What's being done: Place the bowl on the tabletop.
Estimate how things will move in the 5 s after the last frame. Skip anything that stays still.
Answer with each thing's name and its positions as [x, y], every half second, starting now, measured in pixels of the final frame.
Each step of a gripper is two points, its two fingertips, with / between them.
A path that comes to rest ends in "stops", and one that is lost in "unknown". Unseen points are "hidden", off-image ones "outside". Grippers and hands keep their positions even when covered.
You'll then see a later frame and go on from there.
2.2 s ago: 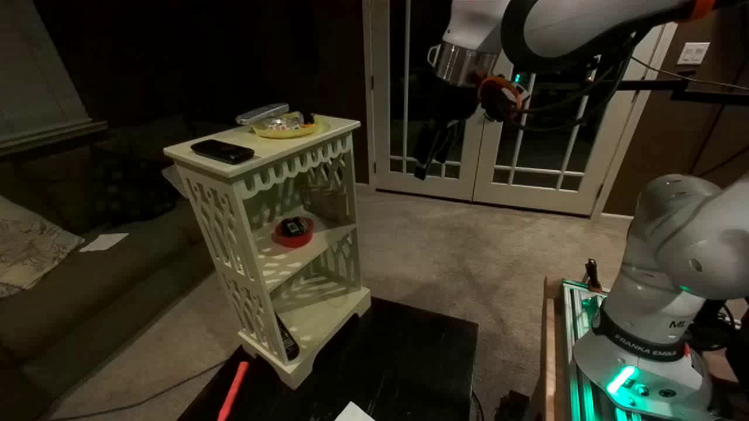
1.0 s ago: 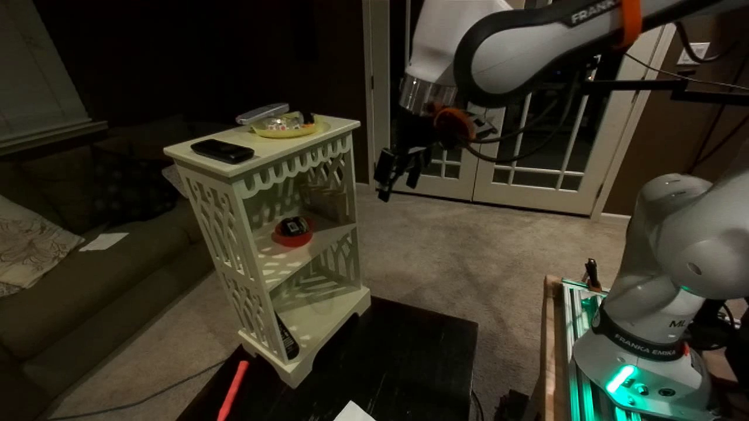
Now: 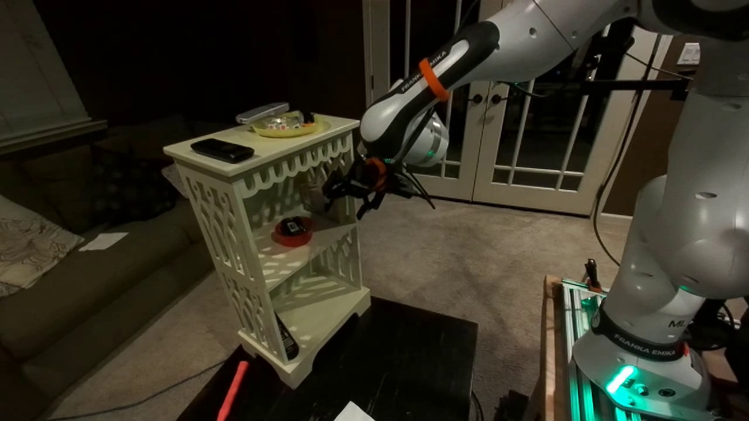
red bowl with dark contents: [294, 232] [294, 232] [294, 232] [294, 232] [294, 232] [296, 230] [299, 229] [306, 231] [324, 246] [342, 260] [348, 285]
gripper: [358, 217]/[328, 210] [357, 218]/[327, 211] [345, 234]/[316, 222] [337, 239]/[312, 223] [320, 231]/[306, 222] [310, 231]/[309, 230] [313, 233]/[312, 233] [328, 231]/[328, 231] [345, 239]/[344, 239] [363, 250]/[362, 250] [371, 275]/[370, 275]

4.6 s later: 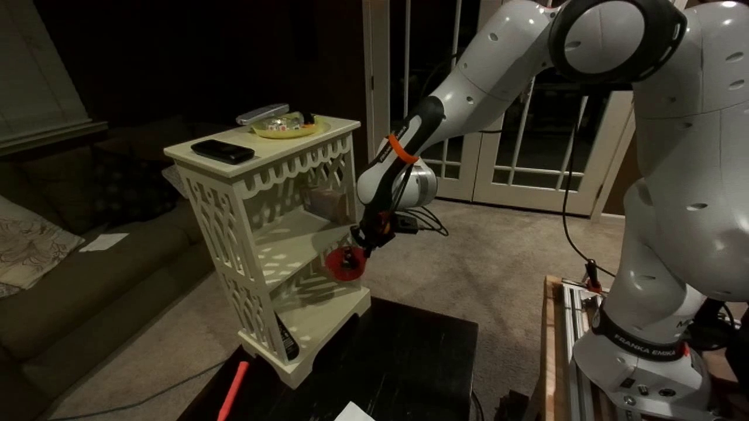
red bowl with dark contents: [345, 263] [349, 291] [356, 308] [355, 309] [371, 330] [373, 336] [376, 337] stops
gripper: [367, 254]/[366, 254] [369, 280]/[368, 280] [373, 295]/[372, 295] [371, 295]/[370, 296] [386, 315]/[385, 315] [385, 321]/[384, 321] [386, 318]/[385, 318] [388, 321]/[387, 321] [388, 307]/[381, 315] [407, 273]/[389, 283] [439, 270]/[418, 280]

